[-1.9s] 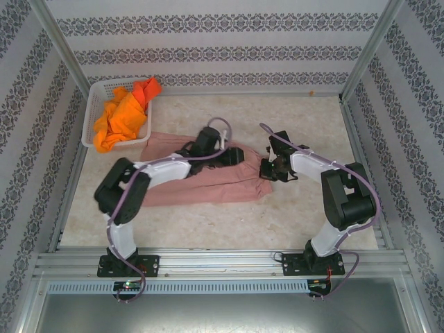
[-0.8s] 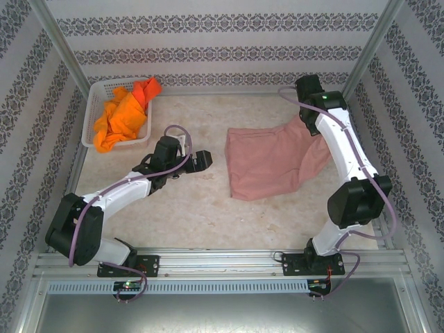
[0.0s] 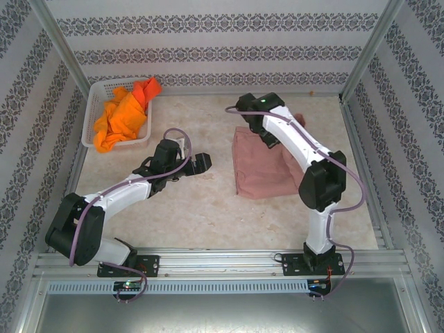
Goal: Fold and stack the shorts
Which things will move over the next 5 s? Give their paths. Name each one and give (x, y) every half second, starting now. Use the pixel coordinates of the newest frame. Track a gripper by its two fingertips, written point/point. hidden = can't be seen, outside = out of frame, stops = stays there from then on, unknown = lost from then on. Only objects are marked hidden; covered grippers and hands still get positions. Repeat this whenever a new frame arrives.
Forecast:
pink shorts: (271, 158) (262, 162) (262, 164) (262, 164) (261, 163) (258, 162) (255, 161) (253, 160) (253, 160) (252, 161) (236, 164)
robot's left gripper: (191, 164)/(209, 160) (191, 166)/(208, 161) (209, 144)/(223, 139) (238, 143)/(248, 141) (243, 148)/(243, 148) (238, 130)/(238, 130) (212, 159)/(212, 159) (207, 149)/(217, 147) (221, 130)/(233, 130) (225, 146)/(226, 146) (209, 143)/(218, 142)
robot's right gripper: (287, 136)/(288, 135) (218, 163)/(237, 155) (246, 143)/(265, 150) (264, 156)/(284, 165) (266, 161)/(286, 170) (266, 162)/(285, 171) (264, 171)/(282, 181) (265, 169)/(284, 178) (264, 160)/(282, 169) (259, 171)/(276, 180) (232, 183)/(247, 192)

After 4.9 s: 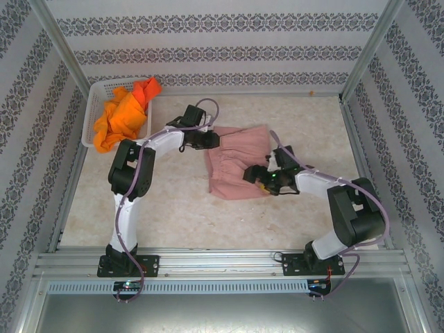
pink shorts: (239, 162) (226, 168) (221, 171) (223, 168) (226, 164) (228, 161) stops
robot's left gripper: (213, 144)/(217, 144) (193, 125)/(208, 125) (209, 170)/(223, 173) (205, 178)/(219, 178) (201, 145)/(214, 145) (192, 184)/(203, 182) (197, 186)/(204, 184) (198, 179)/(198, 179) (193, 181)/(194, 181) stops
robot's right gripper: (244, 179)/(260, 188) (231, 160)/(245, 169) (226, 148)/(240, 158) (235, 158)/(248, 171) (239, 155)/(249, 170) (261, 174)/(271, 185) (258, 180)/(263, 185) (263, 174)/(263, 175) (263, 175)/(264, 175) (265, 176)/(265, 176) (266, 175)/(267, 176)

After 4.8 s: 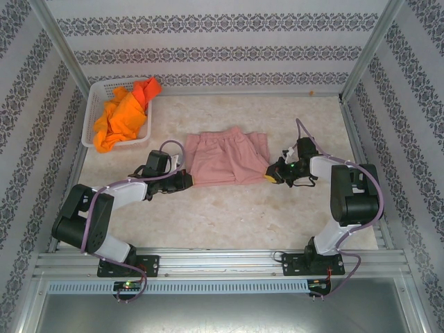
pink shorts: (227, 158) (231, 158) (242, 155) (251, 153) (270, 154) (298, 156) (310, 160) (311, 160) (314, 160) (319, 161) (321, 161)
robot's left gripper: (192, 181)/(192, 181) (189, 185)/(189, 185) (250, 187)/(254, 186) (216, 158)/(233, 157) (173, 154)/(191, 149) (159, 157)/(178, 150) (115, 132)/(135, 119) (104, 119)/(121, 106) (106, 115)/(123, 103) (106, 110)/(120, 102) (124, 112)/(127, 111)
robot's right gripper: (266, 176)/(266, 176) (274, 163)/(283, 171) (275, 149)/(287, 160) (260, 152)/(273, 163) (240, 164)/(254, 173) (287, 164)/(301, 178) (307, 170)/(329, 176) (267, 155)/(291, 150) (287, 174)/(306, 160) (299, 179)/(318, 164) (305, 182)/(325, 168)

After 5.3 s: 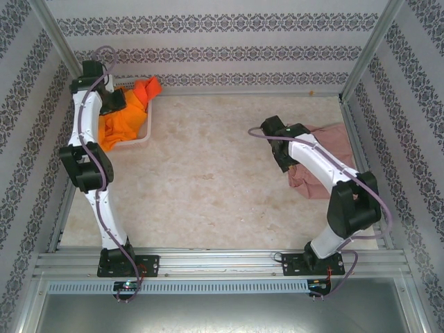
orange shorts: (120, 119) (117, 106) (117, 119) (117, 122) (115, 120) (115, 117) (107, 90) (101, 87) (99, 94) (99, 103) (99, 112)
red-orange shorts: (142, 96) (133, 92) (133, 96) (133, 97) (133, 97) (132, 96) (128, 94) (121, 95) (119, 101) (120, 109) (122, 117)
robot's left gripper: (121, 107)/(121, 107) (99, 74)/(99, 74) (106, 101)/(120, 96) (112, 140)/(128, 136) (121, 144)/(132, 141) (124, 131)/(124, 131) (89, 51)/(89, 51) (78, 38)/(78, 38) (84, 84)/(104, 73) (72, 143)/(85, 127) (77, 165)/(82, 145)
robot's right gripper: (293, 163)/(316, 150) (282, 158)/(307, 148) (270, 161)/(296, 154) (265, 162)/(290, 157) (264, 168)/(289, 163) (264, 169)/(289, 165) (264, 169)/(288, 164) (262, 167)/(286, 163) (259, 167)/(283, 164) (255, 169)/(279, 167) (255, 173)/(278, 171)

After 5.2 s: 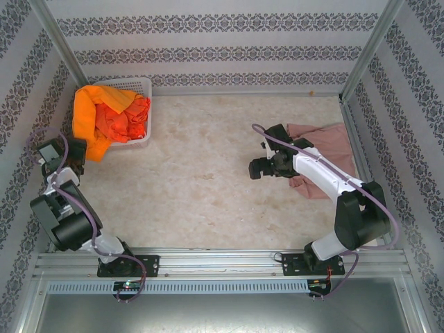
orange shorts: (99, 115) (85, 103) (72, 90) (74, 82) (137, 91) (200, 100) (239, 116) (243, 130) stops
robot's left gripper: (79, 161)/(81, 144) (76, 142)/(76, 142) (51, 92)/(51, 92) outside outside outside (228, 66)/(229, 66) (236, 110)/(255, 118) (190, 133)/(202, 127) (197, 146)/(209, 142) (190, 147)/(203, 142)
robot's right gripper: (255, 174)/(279, 171) (255, 172)/(279, 170) (255, 172)/(279, 169) (255, 165)/(279, 164) (263, 154)/(286, 155) (256, 144)/(274, 151) (257, 146)/(273, 156) (264, 146)/(285, 150) (248, 149)/(271, 140) (254, 161)/(265, 140) (250, 139)/(254, 131)

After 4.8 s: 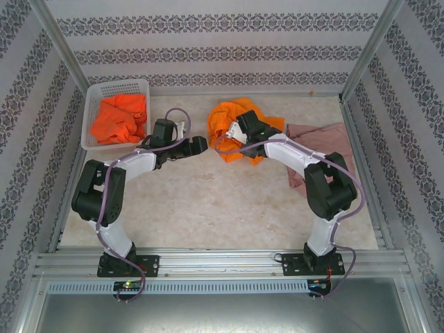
orange shorts: (243, 129) (243, 131) (245, 135) (246, 137) (244, 136) (238, 129) (232, 126) (229, 136) (227, 147) (225, 151) (225, 151)
robot's left gripper: (194, 149)/(207, 145) (184, 145)/(196, 139) (189, 143)/(199, 134) (204, 157)/(213, 146) (212, 155)/(220, 146) (220, 148)/(220, 148) (183, 74)/(183, 74) (154, 21)/(154, 21) (250, 86)/(260, 89) (222, 76)/(248, 82) (173, 148)/(195, 143)
robot's right gripper: (250, 147)/(259, 129) (253, 137)/(253, 137) (264, 156)/(264, 155) (264, 161)/(265, 161) (264, 162)/(264, 162) (262, 163)/(262, 163) (227, 152)/(227, 152) (173, 141)/(174, 140) (259, 172)/(262, 173) (258, 158)/(275, 166) (227, 135)/(242, 143)

